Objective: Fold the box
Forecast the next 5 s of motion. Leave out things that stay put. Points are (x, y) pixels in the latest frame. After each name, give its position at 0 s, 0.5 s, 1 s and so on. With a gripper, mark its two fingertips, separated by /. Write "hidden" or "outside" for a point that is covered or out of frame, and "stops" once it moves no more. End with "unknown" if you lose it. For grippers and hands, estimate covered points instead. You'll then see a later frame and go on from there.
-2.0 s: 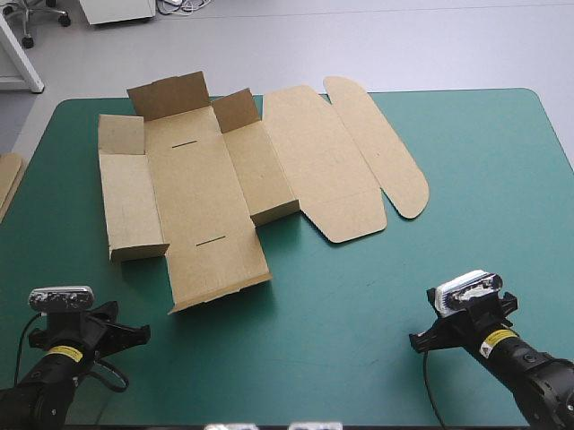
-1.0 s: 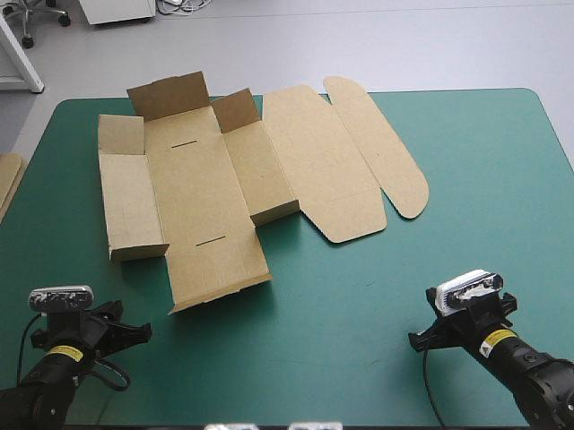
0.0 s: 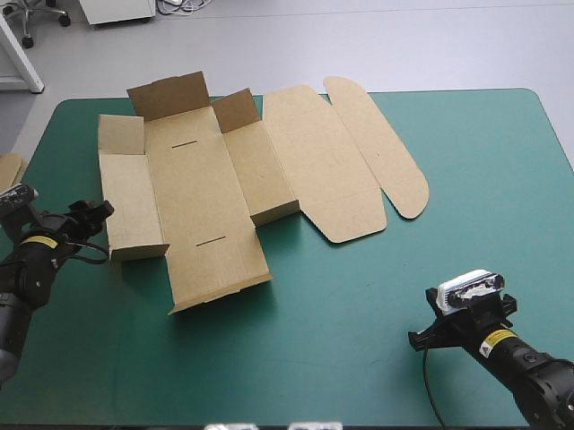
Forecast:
brown cardboard box blank: (250, 180) (250, 180) (250, 180) (250, 180) (251, 180) (258, 186) (278, 201) (310, 219) (322, 231) (322, 241) (321, 251)
left gripper: (79, 205)/(104, 213) (94, 217)/(95, 230) (110, 234)/(102, 245) (130, 224)/(121, 238) (141, 223)/(135, 232) (146, 222)/(143, 228) (155, 215)/(151, 221) (177, 198)/(174, 201) (205, 180)/(202, 184) (236, 162)/(233, 167) (266, 144)/(265, 150)
right gripper: (440, 319)/(448, 315) (439, 319)/(447, 315) (439, 319)/(447, 315) (439, 319)/(447, 316) (439, 320)/(447, 317) (439, 321)/(447, 317) (445, 318)/(453, 314) (460, 309)/(468, 305) (472, 305)/(480, 301) (482, 305)/(490, 302) (493, 305)/(501, 302)

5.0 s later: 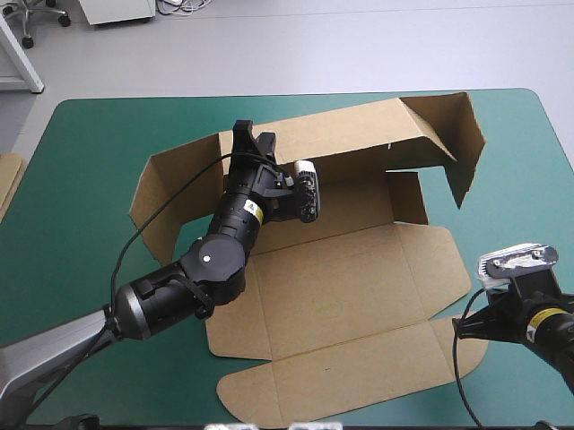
brown cardboard box blank: (321, 251) (317, 255) (346, 270) (337, 268) (337, 268) (337, 268) (335, 269) (332, 271) stops
left gripper: (267, 143)/(265, 150) (271, 159)/(270, 165) (298, 179)/(297, 185) (288, 177)/(287, 184) (288, 177)/(287, 184) (287, 177)/(286, 184) (285, 177)/(284, 183) stops
right gripper: (493, 305)/(501, 302) (492, 308)/(500, 306) (492, 311)/(500, 308) (501, 289)/(509, 286) (456, 124)/(464, 122) (439, 108)/(446, 107) (434, 122)/(441, 122) (429, 142)/(436, 140) (418, 165)/(424, 162) (414, 189)/(419, 185) (422, 184)/(428, 180)

